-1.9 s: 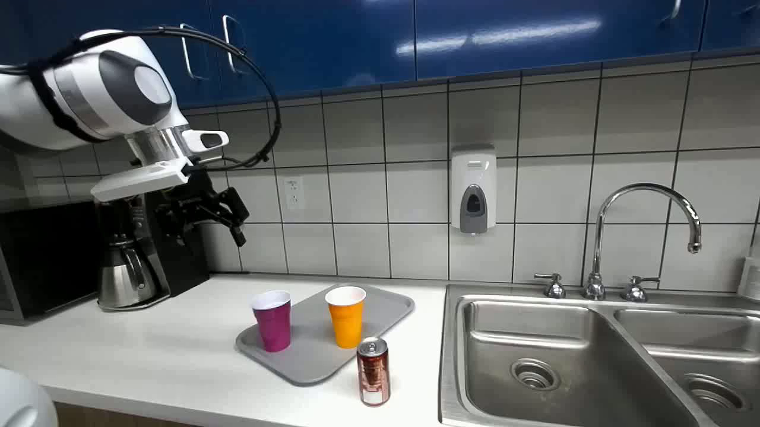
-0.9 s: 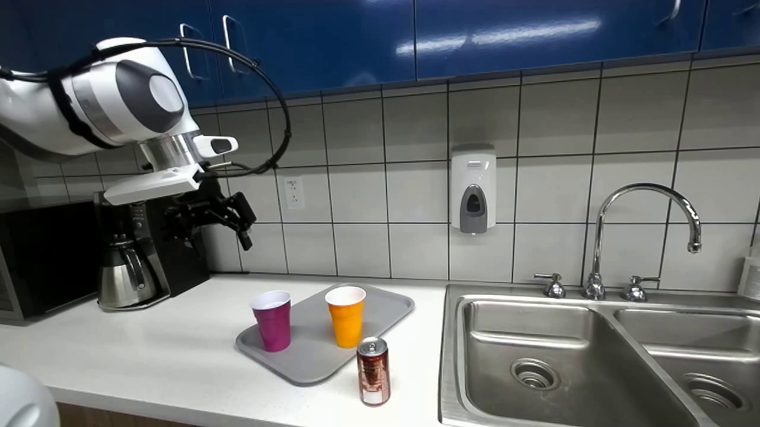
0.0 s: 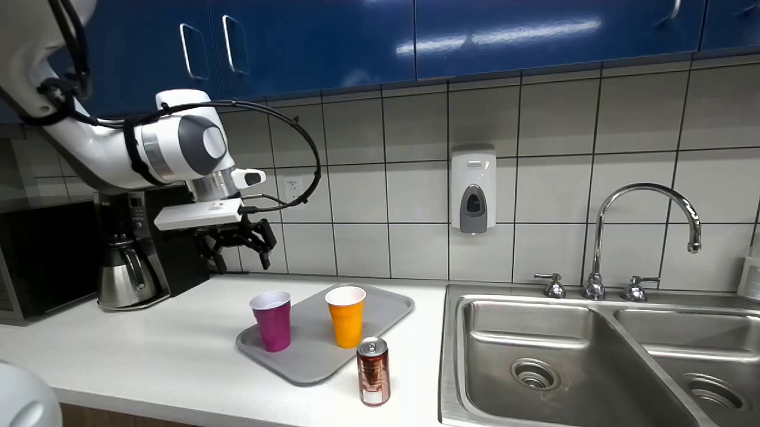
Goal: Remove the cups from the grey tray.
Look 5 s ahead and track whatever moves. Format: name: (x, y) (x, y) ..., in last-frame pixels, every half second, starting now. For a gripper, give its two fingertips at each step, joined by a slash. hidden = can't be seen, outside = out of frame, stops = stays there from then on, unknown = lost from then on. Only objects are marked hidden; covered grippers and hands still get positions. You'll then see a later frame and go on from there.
purple plastic cup: (272, 320) (272, 320) (272, 320) (272, 320) (272, 320) (272, 320) (272, 320) (270, 319) (256, 310) (234, 304) (217, 309)
gripper: (266, 266)/(226, 272) (268, 272)/(229, 278) (269, 285)/(230, 290) (270, 297)/(231, 302) (270, 302)/(232, 307) (268, 309)/(237, 313) (258, 314)/(249, 315) (254, 310)/(253, 311) (242, 301)/(240, 301) (218, 295)/(216, 295) (190, 295)/(188, 295)

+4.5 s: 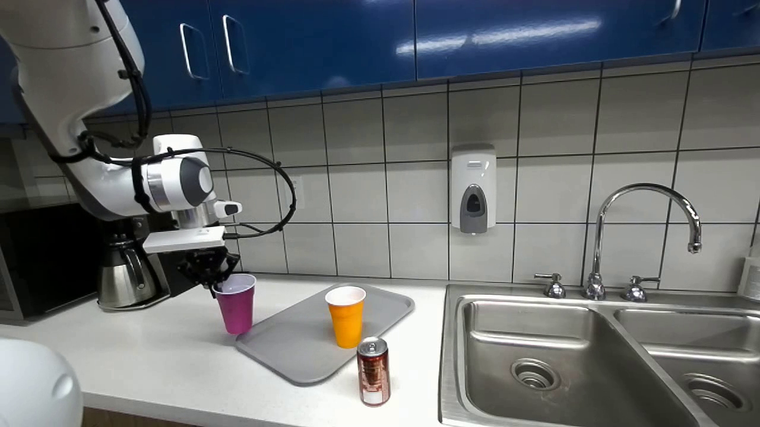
purple plastic cup: (235, 304) (218, 309) (200, 314) (184, 319) (181, 324) stops
gripper: (220, 295)/(218, 296) (191, 294)/(189, 295) (174, 304)/(172, 304) (167, 311)/(165, 311) (165, 312)/(163, 313) (174, 307)/(147, 312) (181, 294)/(137, 302) (193, 281)/(152, 288) (221, 268)/(182, 274) (247, 260)/(210, 265) (271, 258)/(234, 263)

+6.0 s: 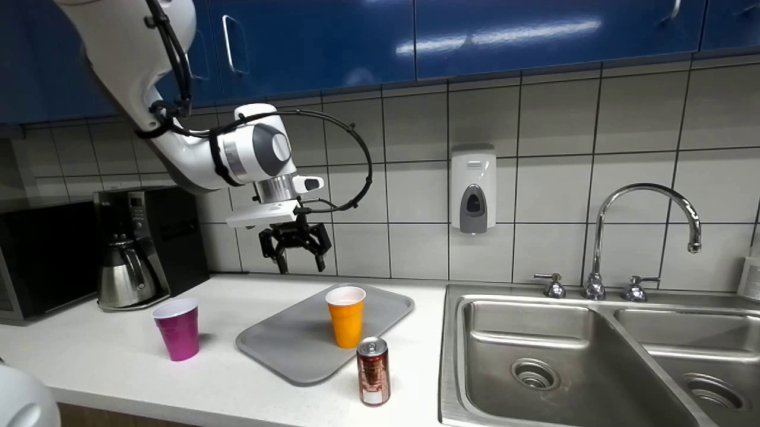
orange plastic cup: (346, 317) (346, 317) (346, 317) (346, 317) (346, 317) (345, 315) (345, 307) (344, 299) (356, 296) (371, 294) (391, 296)
gripper: (321, 269)/(286, 273) (337, 276)/(301, 279) (339, 289)/(304, 292) (344, 298)/(310, 301) (343, 306)/(317, 308) (335, 308)/(328, 308) (332, 306)/(331, 306) (331, 293)/(330, 293) (336, 284)/(335, 284) (355, 283)/(354, 283) (377, 288)/(376, 288)

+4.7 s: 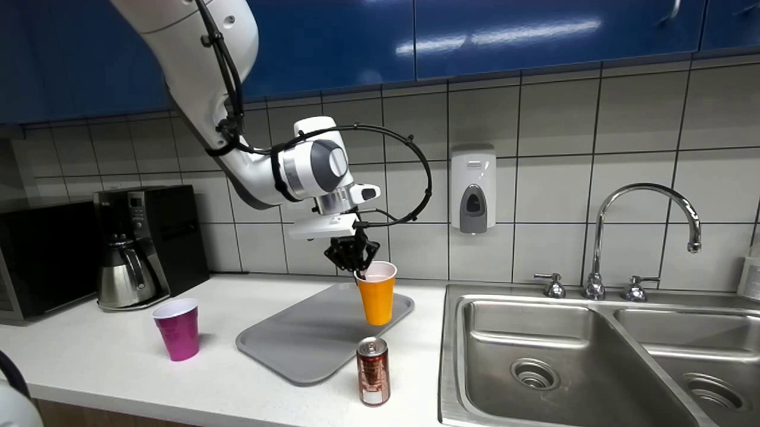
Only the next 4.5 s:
orange plastic cup: (376, 293) (396, 299) (406, 312) (411, 326) (412, 333) stops
gripper: (362, 284)/(361, 284) (382, 290)/(381, 290) (392, 303)/(391, 303) (396, 317)/(395, 317) (402, 321)/(391, 321) (412, 312)/(380, 314) (408, 293)/(372, 297) (382, 281)/(347, 285) (352, 274)/(319, 278) (338, 271)/(304, 275)

